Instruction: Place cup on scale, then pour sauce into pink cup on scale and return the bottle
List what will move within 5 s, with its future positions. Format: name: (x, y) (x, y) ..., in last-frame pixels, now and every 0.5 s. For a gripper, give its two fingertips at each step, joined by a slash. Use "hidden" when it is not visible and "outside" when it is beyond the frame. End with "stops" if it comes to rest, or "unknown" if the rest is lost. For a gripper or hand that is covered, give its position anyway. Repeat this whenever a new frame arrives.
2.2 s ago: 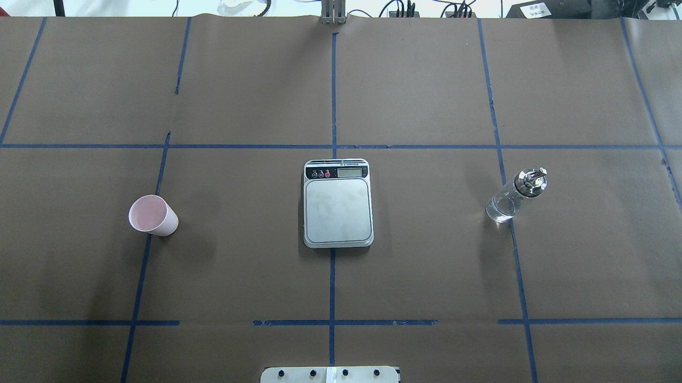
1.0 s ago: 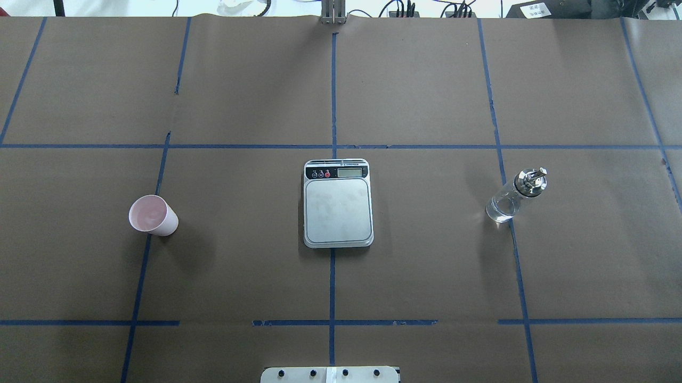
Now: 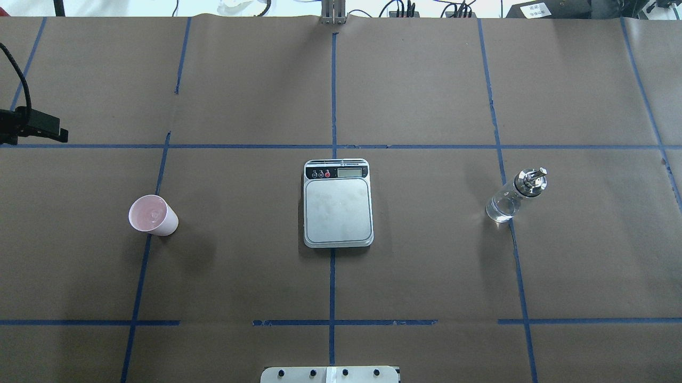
pink cup: (153, 216) (153, 216) (153, 216) (153, 216) (154, 216) (155, 216) (156, 216) (193, 204) (251, 186) (310, 168) (334, 176)
robot's left gripper: (20, 139)/(67, 137) (71, 185)/(116, 178) (91, 201)/(134, 195) (98, 209)/(141, 204) (107, 216)/(150, 211) (123, 220)/(154, 217) (144, 220)/(145, 220) (157, 205)/(159, 205) (221, 183)/(223, 183) (296, 169)/(297, 168) (323, 190)/(324, 189)

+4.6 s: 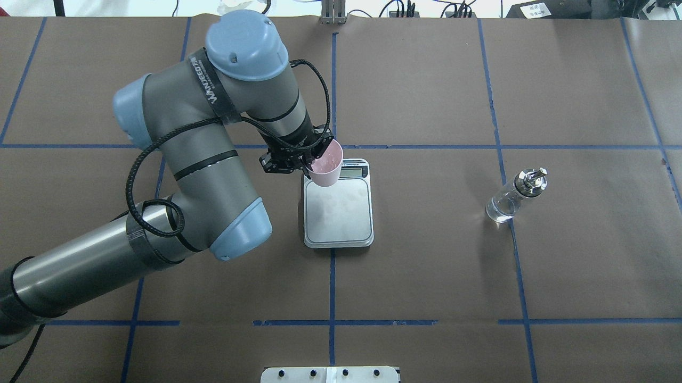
pink cup: (325, 163) (337, 180) (339, 189) (334, 190) stops
robot's left gripper: (308, 172)/(309, 172) (325, 193)/(326, 192) (322, 197)/(323, 196) (318, 198)/(321, 197) (298, 202)/(330, 185) (275, 191)/(317, 170) (247, 184)/(292, 164) (215, 182)/(263, 166) (185, 184)/(235, 174) (114, 169)/(164, 170) (18, 139)/(70, 152)
robot's right gripper: outside outside outside outside outside (632, 154)/outside (542, 188)/(594, 202) (515, 221)/(565, 228) (513, 228)/(558, 229) (517, 225)/(561, 224) (510, 226)/(554, 223)

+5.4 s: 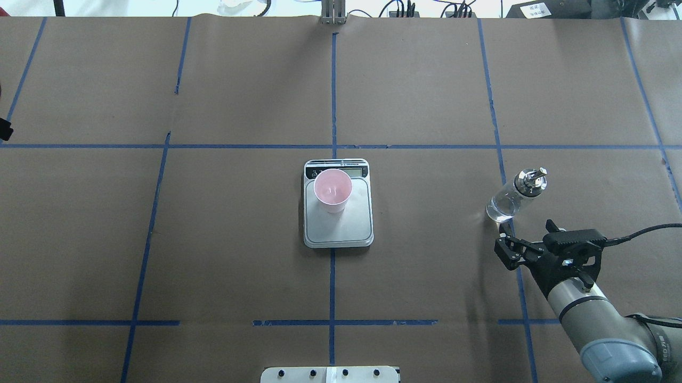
clear glass bottle with metal spout: (516, 196) (516, 196) (516, 195) (517, 195) (517, 194) (512, 189) (502, 172) (504, 142) (504, 120) (498, 112) (478, 123)
robot's left gripper: outside/(9, 135) outside outside outside outside outside outside outside outside outside outside
robot's right gripper: (502, 226)/(545, 221) (495, 210)/(538, 206) (498, 200)/(541, 196) (493, 197)/(536, 193) (487, 193)/(529, 190) (484, 189)/(522, 186) (479, 168)/(508, 166) (485, 138)/(516, 131) (481, 121)/(513, 108) (477, 111)/(509, 93) (467, 123)/(496, 102)

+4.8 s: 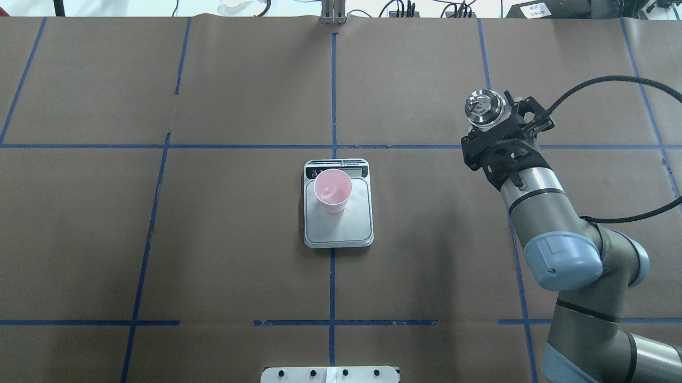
clear glass bottle with metal spout: (492, 114) (461, 134) (438, 150) (429, 148) (424, 144) (421, 140) (418, 133) stops
robot's right gripper: (473, 115)/(504, 95) (449, 133)/(474, 112) (427, 148)/(446, 129) (419, 145)/(430, 127) (419, 141)/(425, 124) (414, 137)/(416, 119) (412, 126)/(409, 109) (416, 125)/(410, 109) stops

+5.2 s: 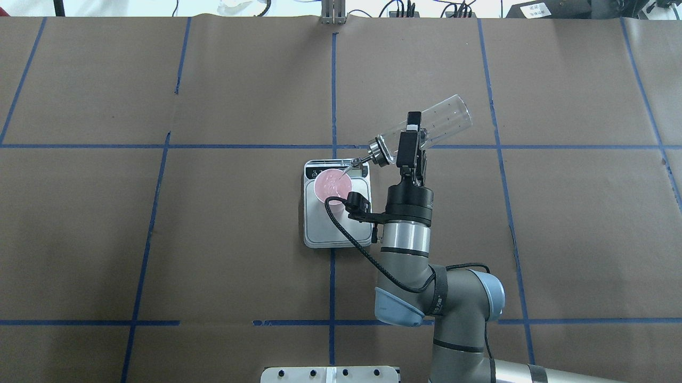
clear glass bottle with metal spout: (421, 131) (418, 137) (414, 145) (412, 151) (414, 155) (416, 156) (431, 150) (464, 146) (508, 149) (532, 157) (534, 163)
robot's right gripper: (419, 127)/(414, 112) (415, 133)/(416, 118) (407, 140)/(416, 124) (401, 148)/(420, 134) (402, 148)/(428, 136) (397, 145)/(428, 137) (412, 138)/(443, 133) (447, 135)/(477, 132) (487, 145)/(517, 142) (515, 153)/(546, 152) (516, 154)/(546, 156)

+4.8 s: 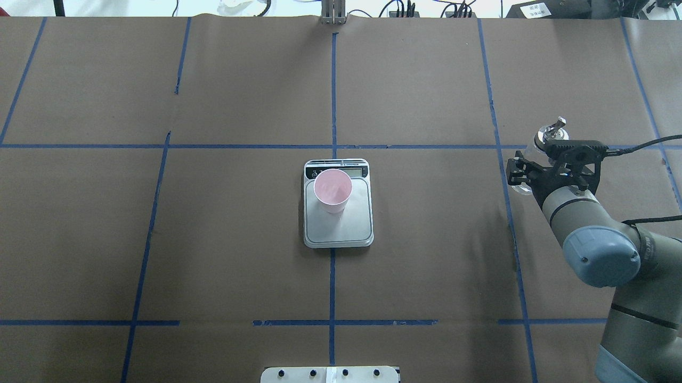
clear glass bottle with metal spout: (538, 161) (530, 165) (524, 171) (523, 176) (522, 176) (521, 177) (520, 179) (519, 181) (518, 183) stops
robot's right gripper: (518, 154)/(549, 155) (509, 157)/(539, 160) (506, 166)/(536, 168) (505, 169)/(534, 172) (504, 169)/(534, 172) (504, 170)/(533, 172) (503, 171)/(532, 173) (502, 172)/(532, 174) (498, 173)/(537, 175) (497, 174)/(539, 177) (499, 184)/(542, 186)

